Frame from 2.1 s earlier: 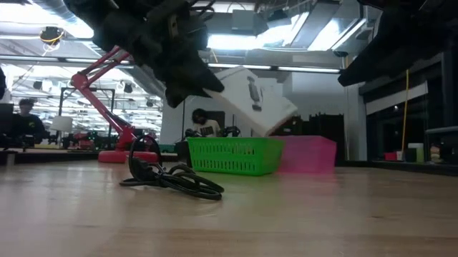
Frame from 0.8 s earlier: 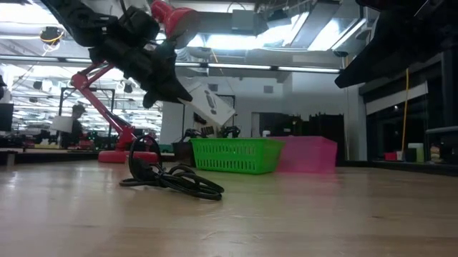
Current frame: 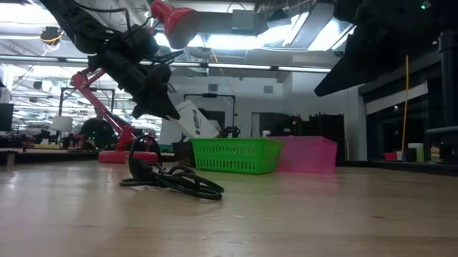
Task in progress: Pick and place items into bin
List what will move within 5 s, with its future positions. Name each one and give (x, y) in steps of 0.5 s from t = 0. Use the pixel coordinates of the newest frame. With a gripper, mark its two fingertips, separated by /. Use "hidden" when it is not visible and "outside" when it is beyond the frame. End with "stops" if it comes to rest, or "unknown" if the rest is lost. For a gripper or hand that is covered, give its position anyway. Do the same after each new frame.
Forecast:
white flat box: (194, 121) (193, 123) (193, 125) (187, 131) (191, 133) (184, 139) stops
robot's left gripper: (177, 119)/(178, 118) (175, 121)/(176, 120) (176, 121)/(177, 118) (176, 120)/(179, 117) (177, 118)/(179, 116) (174, 118)/(177, 117) (167, 128)/(168, 127) (170, 127)/(170, 127) (163, 127)/(163, 127) (167, 127)/(167, 127) (166, 131)/(166, 131)

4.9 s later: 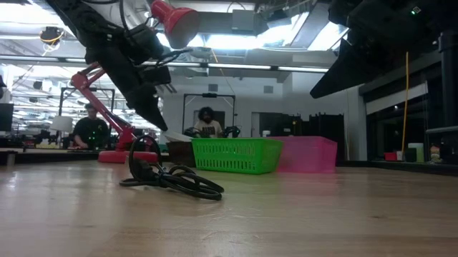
white flat box: (182, 139) (183, 139) (183, 139) (183, 139) (188, 137) (193, 136) (195, 136) (194, 138) (195, 139) (199, 143) hidden
dark brown bin: (195, 154) (196, 154) (196, 154) (196, 154) (198, 154) (200, 154) (202, 154) (204, 154) (204, 154) (204, 154) (208, 154)
robot's left gripper: (166, 129)/(166, 129) (173, 129)/(173, 129) (162, 126)/(162, 126) (161, 134)/(161, 134) (162, 140)/(162, 140) (174, 130)/(174, 130) (175, 127)/(175, 127) (174, 132)/(174, 133) (176, 131)/(176, 131) (181, 130)/(181, 130) (185, 129)/(185, 129)

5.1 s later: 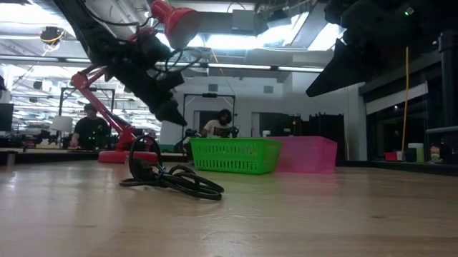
black coiled power cable: (169, 175) (169, 175) (169, 175) (169, 175) (169, 175) (169, 175) (167, 175) (160, 174) (149, 159) (156, 78) (173, 69)
robot's left gripper: (186, 125)/(186, 125) (187, 109)/(187, 109) (172, 83)/(172, 83) (170, 69)/(170, 69) (178, 63)/(178, 63) (182, 58)/(169, 52) (175, 141)/(151, 146) (161, 189)/(143, 198) (141, 184)/(136, 185) (156, 90)/(152, 89) (174, 86)/(170, 85)
robot's right gripper: (308, 99)/(308, 99) (308, 99)/(308, 99) (307, 98)/(307, 98) (300, 90)/(300, 90) (295, 82)/(295, 82) (296, 84)/(296, 84) (296, 98)/(296, 98) (290, 96)/(290, 96) stops

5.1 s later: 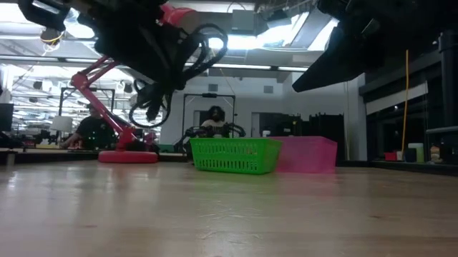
black coiled power cable: (176, 74) (176, 55) (175, 40) (173, 38) (191, 52) (213, 74) (224, 84) (230, 99) (232, 131) (233, 155) (233, 155)
robot's left gripper: (177, 84)/(174, 83) (179, 54)/(176, 53) (180, 40)/(179, 39) (179, 38)/(178, 36) (193, 51)/(193, 50) (220, 67)/(221, 67) (224, 85)/(224, 85) (231, 100)/(231, 100) (231, 134)/(231, 135) (239, 129)/(237, 131) (230, 85)/(230, 85)

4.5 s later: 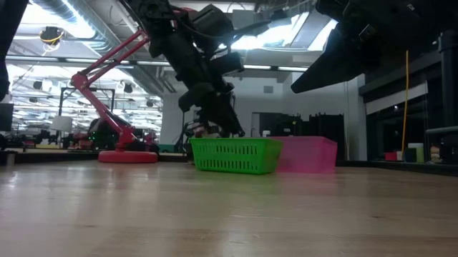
robot's left gripper: (239, 129)/(237, 131) (230, 85)/(230, 85) (195, 49)/(195, 49) (149, 51)/(149, 51) (124, 48)/(124, 48) (125, 62)/(125, 62) (126, 67)/(126, 67) stops
robot's right gripper: (293, 96)/(293, 96) (292, 95)/(292, 95) (294, 97)/(294, 97) (287, 94)/(287, 94) (271, 62)/(271, 62) (303, 16)/(303, 16) (316, 60)/(316, 60) (357, 56)/(357, 56) (369, 62)/(369, 62) (369, 62)/(369, 62) (381, 54)/(381, 54)

